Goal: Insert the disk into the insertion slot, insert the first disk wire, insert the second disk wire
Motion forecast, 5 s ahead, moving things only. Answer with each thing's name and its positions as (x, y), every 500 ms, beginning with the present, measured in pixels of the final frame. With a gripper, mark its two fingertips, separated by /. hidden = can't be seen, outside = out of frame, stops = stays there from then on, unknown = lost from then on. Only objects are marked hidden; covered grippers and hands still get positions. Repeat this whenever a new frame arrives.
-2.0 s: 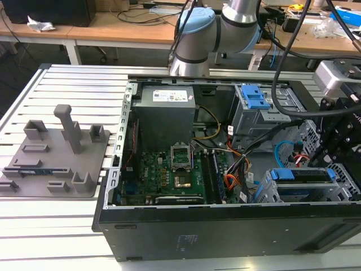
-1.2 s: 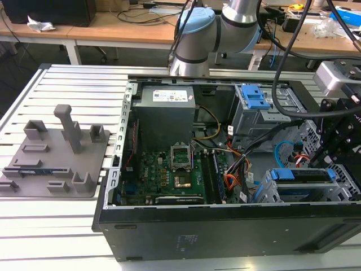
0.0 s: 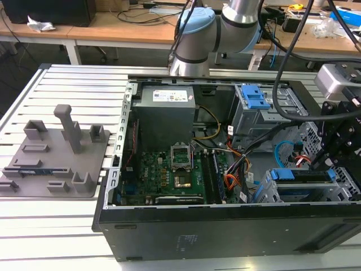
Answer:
gripper: (317, 162)/(318, 166) (316, 163)/(318, 166) (316, 163)/(318, 167) (314, 165)/(316, 168) (315, 165)/(316, 168) (314, 166)/(316, 169) (314, 161)/(318, 170) (320, 144)/(334, 167) stops

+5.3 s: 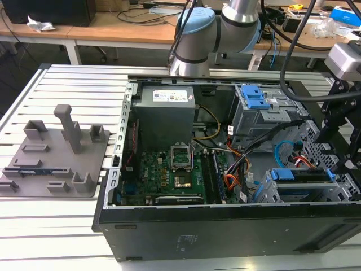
gripper: (320, 141)/(336, 169) (322, 139)/(341, 164) (321, 135)/(340, 157) (320, 135)/(335, 149) (317, 133)/(332, 146) (302, 133)/(315, 147) (298, 134)/(310, 146) (297, 136)/(303, 142) (296, 138)/(303, 144) (295, 141)/(301, 147) (295, 143)/(298, 147)

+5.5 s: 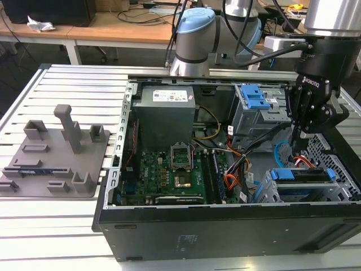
gripper: (295, 145)/(297, 146) (299, 145)/(301, 146) (300, 145)/(302, 147) (298, 145)/(299, 147) (299, 146)/(301, 148) (302, 150)/(304, 153) (302, 151)/(303, 154) (302, 152)/(303, 155) (302, 153)/(304, 156) (304, 154)/(305, 157) (306, 158)/(308, 161)

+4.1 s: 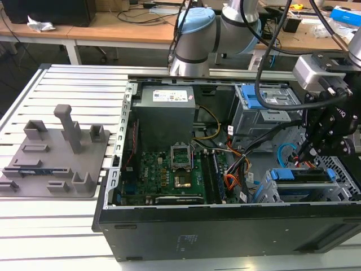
gripper: (302, 153)/(304, 156) (305, 155)/(306, 158) (306, 158)/(308, 161) (306, 159)/(308, 162) (306, 161)/(308, 164) (306, 161)/(308, 164) (306, 161)/(308, 164) (306, 162)/(307, 165) (306, 162)/(308, 165) stops

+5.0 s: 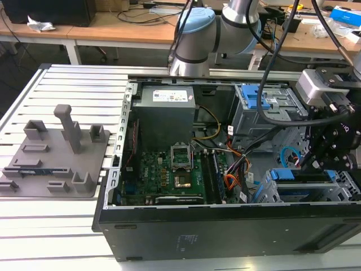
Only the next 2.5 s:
gripper: (305, 165)/(307, 168) (304, 167)/(305, 170) (305, 159)/(310, 170) (312, 146)/(321, 161) stops

